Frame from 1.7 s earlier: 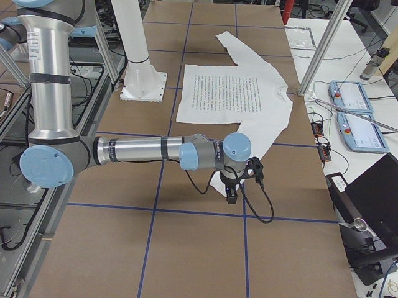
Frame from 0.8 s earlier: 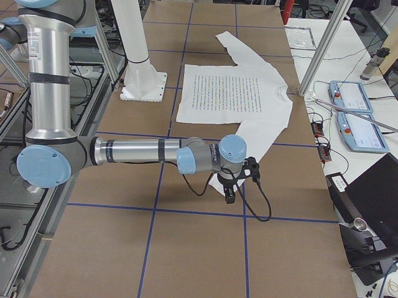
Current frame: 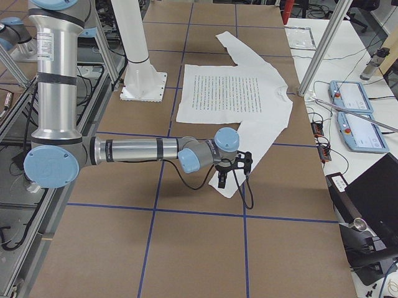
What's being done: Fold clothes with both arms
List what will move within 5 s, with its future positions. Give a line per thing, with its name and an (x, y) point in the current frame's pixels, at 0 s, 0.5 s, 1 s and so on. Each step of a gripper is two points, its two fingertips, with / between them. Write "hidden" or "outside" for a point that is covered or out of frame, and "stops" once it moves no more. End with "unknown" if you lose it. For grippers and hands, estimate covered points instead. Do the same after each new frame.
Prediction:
white long-sleeved shirt: (241, 102) (241, 102) (241, 102) (241, 102) (241, 102) (241, 102) (241, 100) (241, 97) (240, 95) (238, 92) (236, 91)
robot's right gripper: (223, 166)/(221, 185) (219, 169)/(214, 186) (221, 171)/(214, 186) (219, 174)/(212, 187) (218, 177)/(212, 187) (215, 181)/(215, 182) (223, 161)/(222, 161) (246, 115)/(246, 115) (252, 69)/(252, 69) (241, 55)/(241, 55) (240, 55)/(240, 55)

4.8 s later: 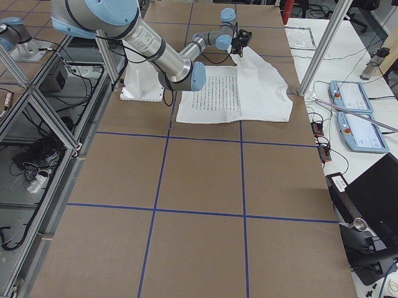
robot's left gripper: outside outside/(232, 4) (236, 16)/(235, 21) (233, 27)/(231, 32) (231, 29)/(229, 34) (228, 31)/(227, 35) (226, 32)/(226, 34) (227, 33)/(227, 33) (229, 32)/(229, 32) (233, 46)/(233, 46) (246, 63)/(246, 63)
robot's right gripper: (240, 54)/(240, 54) (242, 53)/(239, 58) (246, 46)/(240, 58) (259, 60)/(251, 73) (260, 69)/(252, 82) (260, 70)/(252, 83) (260, 70)/(252, 83) (260, 70)/(252, 83) (261, 80)/(253, 93) (261, 101)/(255, 116) (259, 124)/(254, 140)

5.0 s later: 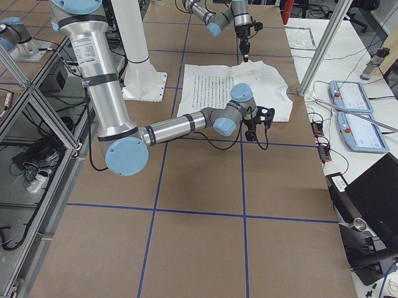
robot's left gripper: (246, 65)/(246, 65) (243, 86)/(243, 86) (245, 94)/(245, 94) (243, 96)/(244, 96) (234, 88)/(238, 88) (222, 64)/(224, 64) (218, 52)/(218, 52) stops
robot's right gripper: (259, 126)/(254, 141) (259, 134)/(254, 150) (258, 135)/(254, 151) (258, 134)/(253, 150) (238, 121)/(232, 137) (213, 109)/(205, 122) (198, 106)/(190, 117) (190, 107)/(181, 117) (184, 112)/(175, 120) (182, 115)/(173, 123) (180, 117)/(174, 123)

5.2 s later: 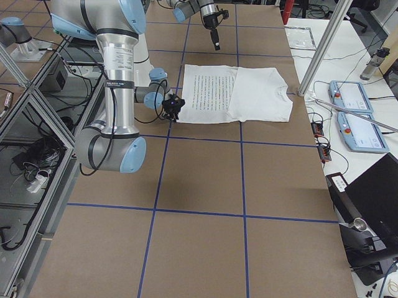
white long-sleeved shirt: (234, 94) (234, 94) (234, 94) (234, 94) (234, 94) (234, 94) (234, 94) (228, 93) (221, 91) (218, 90) (226, 90)
robot's left gripper: (218, 51)/(218, 51) (217, 51)/(218, 51) (205, 56)/(207, 58) (194, 59)/(196, 63) (187, 63)/(189, 67) (184, 65)/(186, 68) (185, 66)/(185, 67) (183, 64)/(183, 64) (172, 56)/(172, 56) (168, 53)/(168, 53) (185, 47)/(185, 47)
robot's right gripper: (178, 119)/(175, 122) (176, 118)/(176, 118) (176, 116)/(175, 117) (175, 117)/(175, 117) (175, 116)/(175, 116) (175, 116)/(175, 116) (175, 116)/(175, 116) (172, 115)/(172, 115) (162, 109)/(162, 109) (157, 102)/(157, 102) (177, 95)/(177, 96)

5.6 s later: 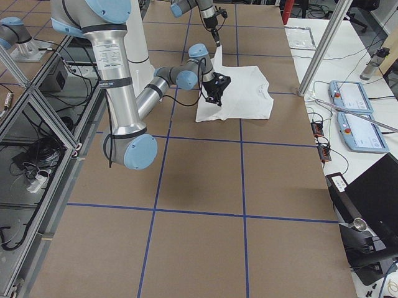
white long-sleeved shirt: (235, 91) (238, 92) (240, 92) stops
robot's left gripper: (218, 47)/(218, 47) (237, 51)/(237, 51) (245, 60)/(245, 60) (251, 56)/(251, 57) (251, 56)/(251, 56) (251, 57)/(251, 57) (248, 55)/(250, 57) stops
robot's right gripper: (219, 105)/(219, 105) (244, 109)/(244, 109) (256, 111)/(255, 111) (262, 111)/(262, 111) (264, 111)/(264, 111) (266, 112)/(265, 112) (268, 107)/(263, 113) (242, 107)/(235, 114) (223, 109)/(214, 116) (222, 112)/(213, 119) (219, 114)/(217, 116)

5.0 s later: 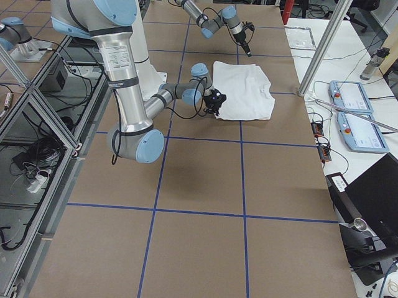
white long-sleeved shirt: (243, 92) (231, 95) (217, 99) (203, 103) (190, 107) (190, 107) (190, 107) (192, 106) (201, 102) (211, 98) (221, 93)
robot's left gripper: (247, 54)/(250, 57) (247, 53)/(249, 55) (230, 49)/(233, 50) (208, 51)/(212, 52) (194, 60)/(199, 63) (194, 69)/(199, 73) (194, 73)/(197, 76) (198, 74)/(198, 74) (221, 67)/(221, 67) (253, 70)/(254, 70) (257, 66)/(260, 67)
robot's right gripper: (218, 114)/(217, 115) (201, 108)/(200, 109) (162, 103)/(162, 103) (145, 103)/(141, 105) (184, 86)/(172, 93) (215, 82)/(204, 92) (222, 83)/(210, 93) (222, 83)/(210, 93) (222, 84)/(210, 94) (222, 83)/(210, 92) (217, 84)/(207, 94)

